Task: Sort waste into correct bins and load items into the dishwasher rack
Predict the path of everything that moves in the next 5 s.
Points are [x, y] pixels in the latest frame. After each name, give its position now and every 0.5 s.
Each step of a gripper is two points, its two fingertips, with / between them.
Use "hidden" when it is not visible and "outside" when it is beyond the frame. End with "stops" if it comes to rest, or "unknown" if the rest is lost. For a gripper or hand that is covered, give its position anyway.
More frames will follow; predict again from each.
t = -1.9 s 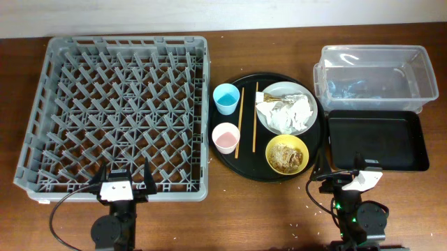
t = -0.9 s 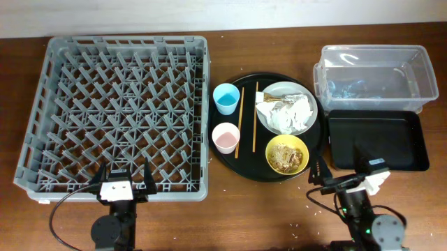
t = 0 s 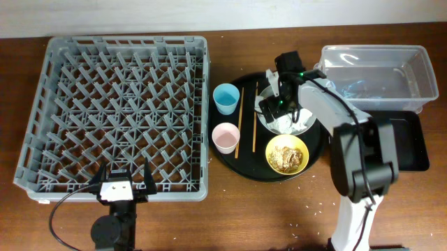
crumpled white napkin: [287, 114] [328, 91] [350, 81] stops
yellow bowl: [287, 155] [287, 155] [287, 155] [287, 155] [285, 154] [285, 154] [295, 141] [332, 129] [379, 120] [355, 113] [301, 142]
food scraps and rice: [286, 158] [286, 158] [286, 158] [286, 158] [285, 158] [285, 157] [294, 145] [335, 138] [366, 146] [372, 149] [373, 149]
robot's right gripper: [266, 115]/[293, 104] [301, 60]/[302, 60] [342, 53]/[371, 66] [263, 127]/[279, 126] [268, 155]/[279, 153] [262, 152]/[271, 150] [266, 160]/[267, 160] [331, 112]/[331, 112] [386, 113]/[386, 113] [382, 110]/[382, 110] [271, 154]/[271, 154]

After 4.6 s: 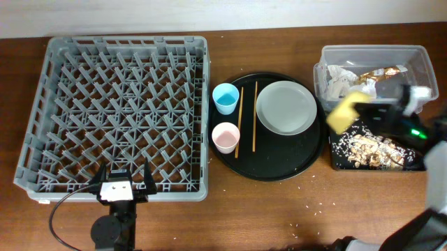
yellow bowl: [347, 112] [290, 149] stops
pink cup: [226, 138] [228, 140] [228, 140] [245, 103] [232, 89] [212, 95] [206, 94] [207, 91] [188, 117] [182, 147] [187, 155]
robot's left gripper: [107, 162]/[145, 159] [107, 162]/[145, 159] [108, 160]/[147, 158] [129, 93]/[163, 94] [216, 95]/[218, 101] [220, 97]/[223, 103] [203, 91]/[202, 94] [203, 91]/[202, 93] [168, 104]/[184, 100] [174, 147]/[195, 150] [158, 102]/[193, 100]
robot's right gripper: [353, 106]/[353, 106] [268, 159]/[276, 157] [238, 136]/[244, 135] [259, 104]/[259, 104] [241, 89]/[241, 89] [220, 95]/[220, 95] [217, 95]/[217, 95] [208, 90]/[211, 89] [259, 84]/[278, 92] [265, 94]/[288, 101] [230, 88]/[248, 91]

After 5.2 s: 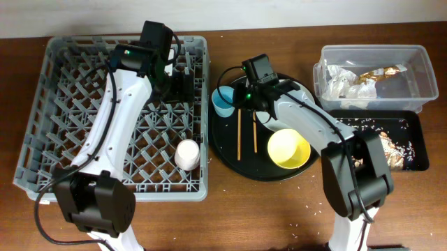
yellow bowl: [288, 149] [288, 149] [288, 149] [288, 149] [288, 149] [288, 149] [232, 104] [175, 58] [172, 59] [182, 70] [190, 79]
blue cup: [224, 101] [229, 93] [222, 84] [203, 94] [186, 112] hidden hidden [187, 119] stops
robot's left gripper: [155, 100]/[190, 97] [205, 95]/[222, 94] [219, 85]/[219, 77] [190, 91]/[202, 87] [177, 114]/[198, 118] [238, 106]/[265, 114] [273, 143]/[273, 143] [151, 39]/[151, 39] [168, 53]/[168, 53] [199, 62]/[223, 71] [258, 115]/[270, 115]
robot's right gripper: [235, 98]/[242, 99] [243, 90]/[243, 90] [218, 81]/[218, 81] [239, 80]/[258, 86] [250, 92]/[274, 96] [331, 77]/[357, 89] [352, 88]/[385, 106] stops

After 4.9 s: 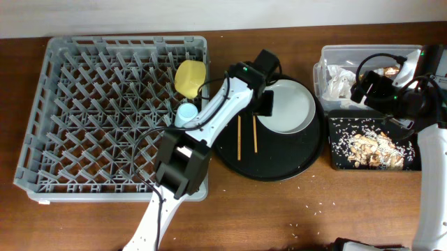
grey plate: [285, 107] [254, 96] [189, 70] [145, 53] hidden [154, 63] stops
wooden chopstick: [239, 124] [239, 124] [239, 123] [240, 122] [239, 122] [233, 121] [200, 113] [165, 126] stops
wooden chopstick: [254, 117] [254, 117] [255, 117] [255, 116] [255, 116] [255, 116] [255, 116] [255, 116] [255, 116] [234, 88] [178, 101]
robot's left gripper: [252, 109]/[269, 110] [267, 114]/[267, 114] [129, 26]/[129, 26] [140, 49]/[140, 49] [225, 77]/[246, 83] [240, 122]/[241, 122] [194, 98]/[194, 98] [152, 108]/[168, 110] [252, 118]/[265, 121] [251, 109]/[251, 109] [165, 105]/[165, 105]

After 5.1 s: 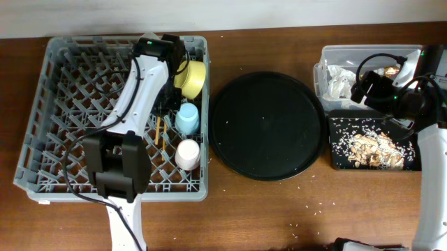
wooden chopstick: [160, 110] [159, 118] [159, 124] stops
robot's left gripper: [161, 115]/[161, 115] [146, 93]/[156, 93] [90, 92]/[142, 87] [90, 106]/[143, 101] [90, 106]/[143, 101] [90, 106]/[143, 101] [99, 99]/[146, 93] [105, 161]/[142, 151] [105, 164]/[142, 157] stops
robot's right gripper: [353, 89]/[386, 106] [353, 89]/[386, 106] [353, 88]/[386, 106] [330, 90]/[369, 93] [313, 150]/[346, 149] stops

